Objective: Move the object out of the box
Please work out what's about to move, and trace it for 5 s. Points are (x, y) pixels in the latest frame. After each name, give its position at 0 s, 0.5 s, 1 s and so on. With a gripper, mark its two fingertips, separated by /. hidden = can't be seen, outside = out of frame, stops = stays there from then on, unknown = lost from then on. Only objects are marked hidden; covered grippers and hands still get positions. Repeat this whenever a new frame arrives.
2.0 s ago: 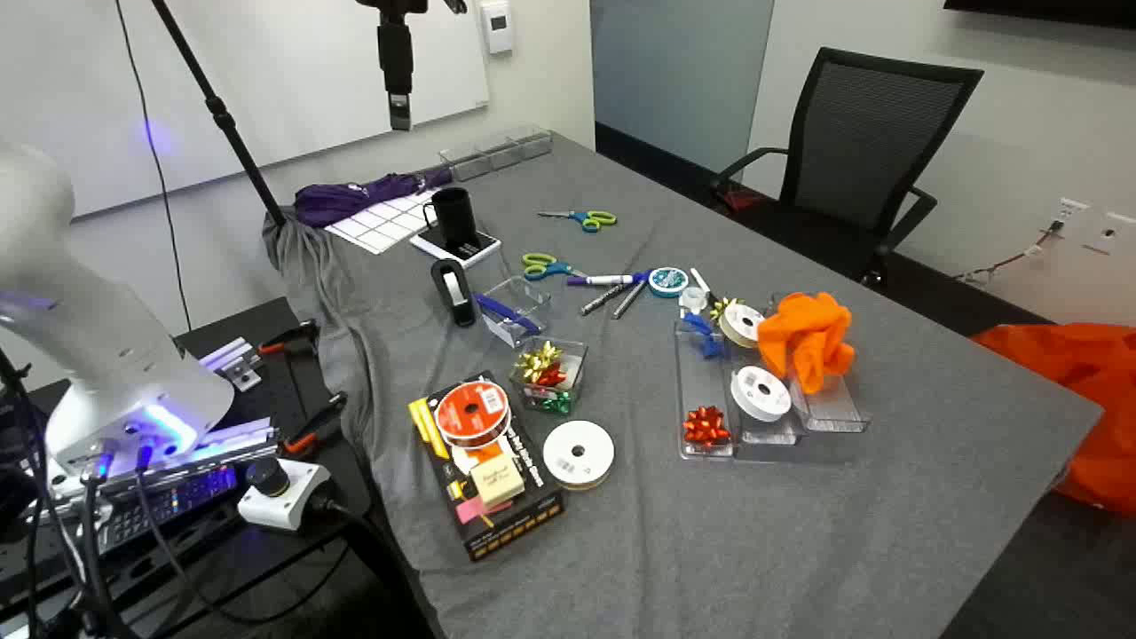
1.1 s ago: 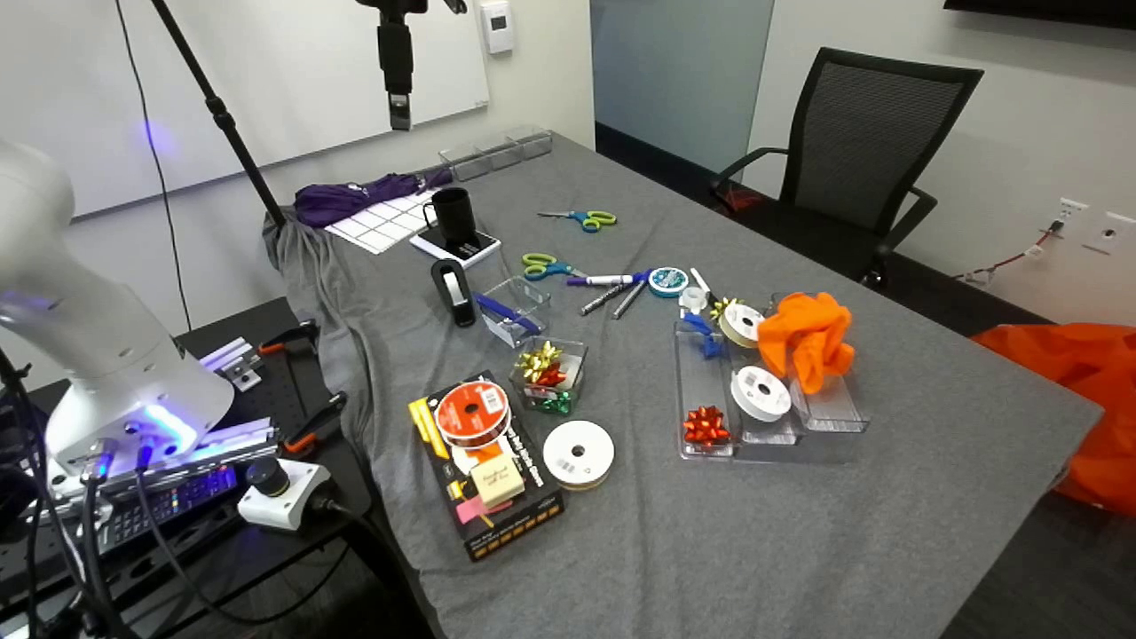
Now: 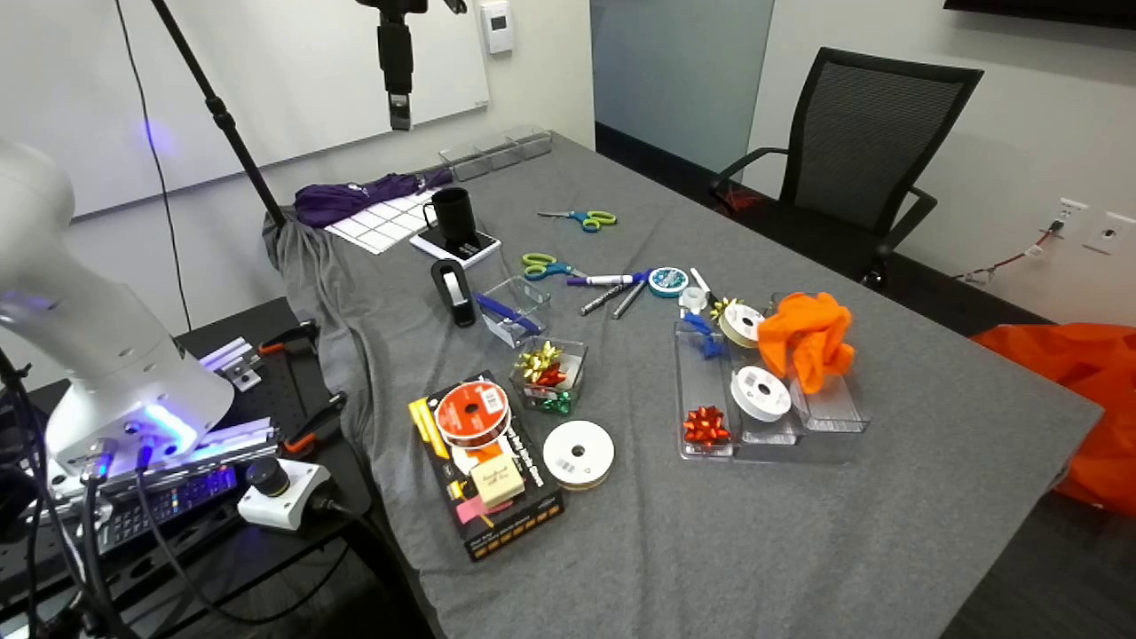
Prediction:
gripper: (404, 126)/(400, 110) (404, 126)/(400, 110) (404, 126)/(400, 110) (416, 145)/(396, 122) (448, 227)/(411, 193) (501, 300)/(458, 267) (509, 302)/(464, 269) (516, 381)/(472, 340) (500, 417)/(467, 369) (495, 471)/(466, 417) (510, 501)/(480, 446)

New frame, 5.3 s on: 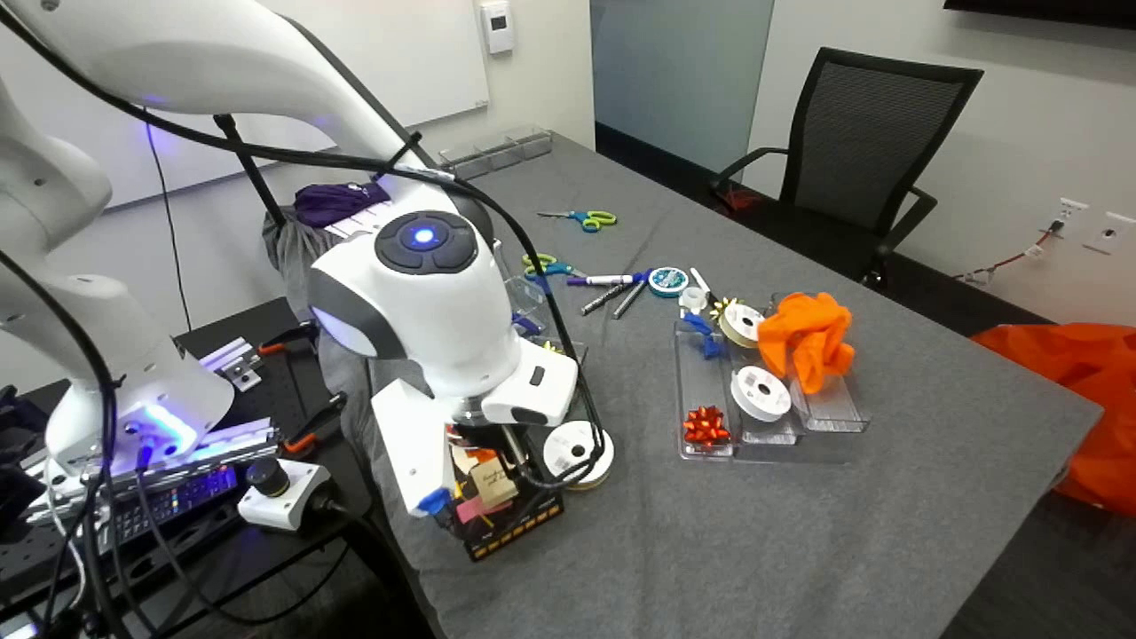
yellow sticky note pad: (497, 479) (497, 487) (498, 492) (496, 492) (483, 489) (476, 488) (476, 488) (477, 488) (477, 487) (477, 411) (484, 344)
gripper: (533, 502)/(502, 449) (533, 520)/(503, 464) (545, 534)/(514, 474) (539, 509)/(509, 451) (514, 496)/(485, 441) (504, 500)/(472, 448) (507, 512)/(470, 464) (503, 515)/(470, 475) (497, 511)/(474, 482) (482, 455)/(459, 425) (494, 344)/(479, 316)

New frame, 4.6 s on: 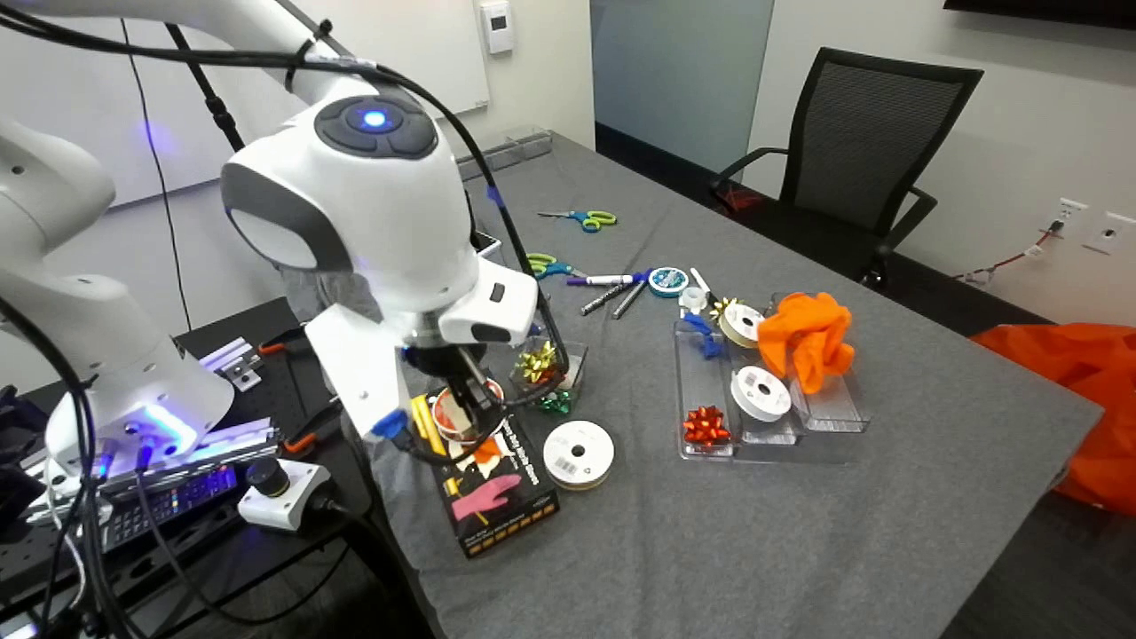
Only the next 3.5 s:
yellow sticky note pad: (477, 394) (485, 331) (493, 276) (500, 266) (508, 262) (517, 289) (517, 301) (517, 304)
gripper: (482, 431)/(459, 402) (493, 329)/(481, 302) (489, 302)/(483, 275) (489, 293)/(485, 267) (507, 277)/(511, 253) (507, 315)/(517, 295) (503, 315)/(518, 290) (492, 311)/(511, 280)

